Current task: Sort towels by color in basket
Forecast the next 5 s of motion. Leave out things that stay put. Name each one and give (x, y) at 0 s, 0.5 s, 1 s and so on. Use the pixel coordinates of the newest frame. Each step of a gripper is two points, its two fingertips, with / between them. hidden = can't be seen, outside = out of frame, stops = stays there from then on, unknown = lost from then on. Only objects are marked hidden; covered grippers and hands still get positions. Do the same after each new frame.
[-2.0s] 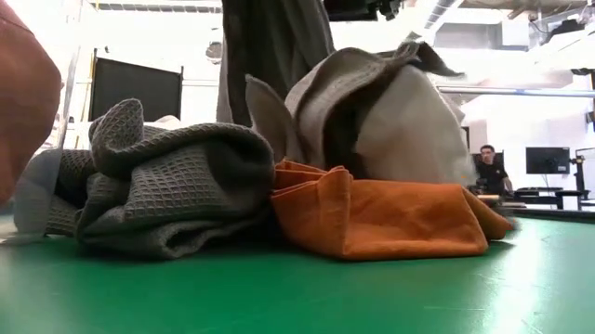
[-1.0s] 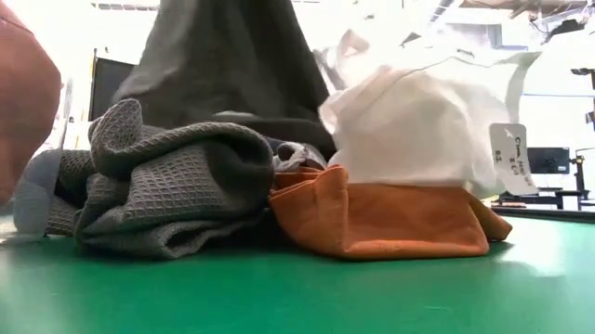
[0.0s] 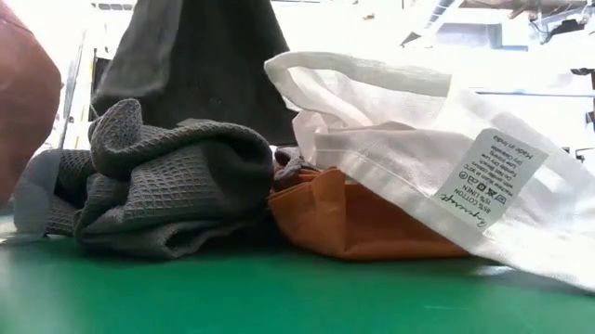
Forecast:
dark gray towel: (195, 74) (187, 78) (179, 74) (243, 68) (307, 60) (322, 55) (327, 55) (319, 50) (237, 33) (138, 17) (86, 13)
robot's right gripper: outside (237, 43)/(251, 48) (244, 48)/(246, 49) outside outside outside outside outside outside outside (343, 44)/(359, 58)

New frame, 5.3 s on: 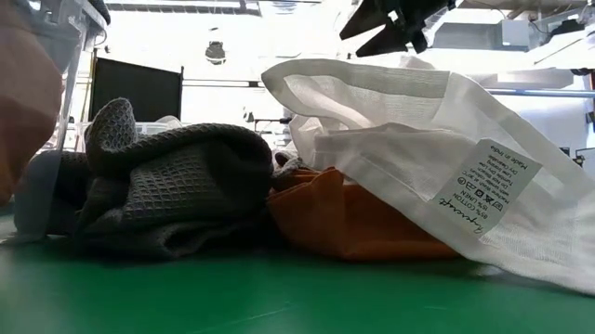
dark gray towel: (56, 11) (44, 24) (32, 38) (20, 51) (23, 56) (26, 61) (28, 65) (28, 65) (20, 74) (18, 79) (22, 74)
robot's right gripper: (340, 37)/(357, 55) (335, 41)/(355, 60) (311, 33)/(334, 59) (308, 9)/(332, 43) outside/(337, 30) outside/(337, 33) stops

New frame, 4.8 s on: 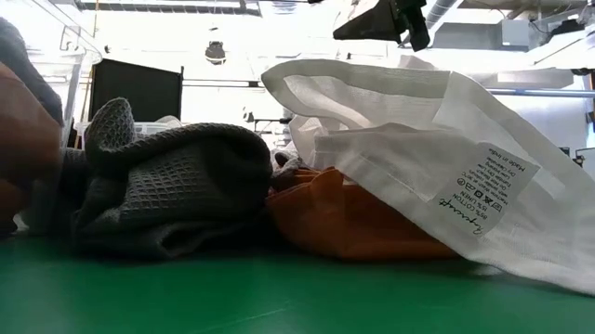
robot's right gripper: (312, 1)/(336, 36) (312, 1)/(336, 36) (312, 1)/(336, 37) (312, 2)/(336, 37) (310, 8)/(335, 42) (301, 37)/(328, 67) (288, 27)/(312, 46) (269, 105)/(286, 111) (225, 130)/(237, 133) (241, 182)/(241, 181) (221, 26)/(222, 26)

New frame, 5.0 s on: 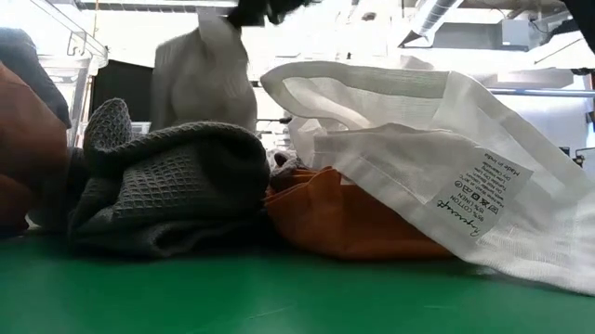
light gray waffle towel: (205, 95) (205, 54) (172, 54) (167, 68) (187, 67) (211, 55) (221, 54) (216, 48) (217, 48) (168, 54) (153, 60)
robot's left gripper: outside outside outside outside outside (177, 4)/outside outside outside outside outside outside
robot's right gripper: (221, 26)/(222, 26) outside outside outside outside outside outside outside outside outside/(272, 8) (273, 30)/(282, 42)

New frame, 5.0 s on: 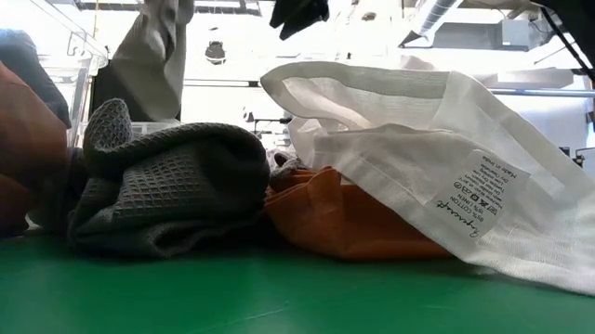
light gray waffle towel: (153, 60) (143, 69) (147, 69) (147, 71) (138, 74) (169, 104) (172, 125) hidden hidden hidden hidden
robot's left gripper: outside (157, 3)/(157, 3) (162, 2)/(162, 2) (163, 8)/(164, 8) (160, 17)/(161, 18) (173, 92)/(173, 92) (153, 143)/(154, 144) (144, 170)/(143, 172) (146, 138)/(144, 141) (166, 124)/(167, 125) (144, 178)/(147, 176)
robot's right gripper: (273, 30)/(282, 42) (284, 44)/(295, 52) (319, 59)/(331, 61) (337, 82)/(354, 93) (350, 80)/(362, 94) (353, 38)/(360, 61) (358, 29)/(364, 56) (361, 20)/(366, 50) (361, 22)/(365, 50) (359, 21)/(364, 50) (367, 10)/(370, 42)

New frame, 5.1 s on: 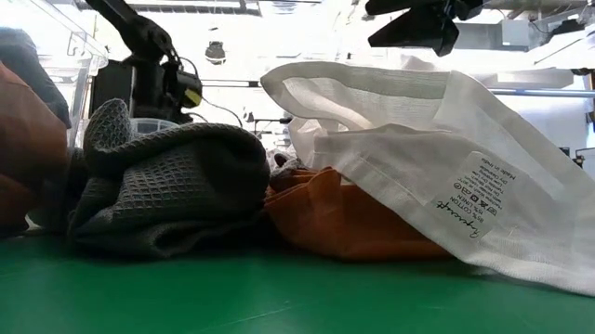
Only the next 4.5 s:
white towel with label: (440, 160) (439, 161) (433, 158) (415, 147) (380, 130) (370, 121) (373, 121) (282, 61) (189, 55) (153, 65)
robot's left gripper: (141, 170)/(143, 167) (159, 96)/(161, 93) (171, 50)/(167, 38) (206, 11)/outside outside outside outside outside outside (176, 3)/(176, 3)
robot's right gripper: (367, 12)/(369, 43) (356, 92)/(365, 109) (329, 170)/(335, 175) (289, 12)/(289, 12) outside outside outside outside outside/(304, 3) outside/(299, 13)

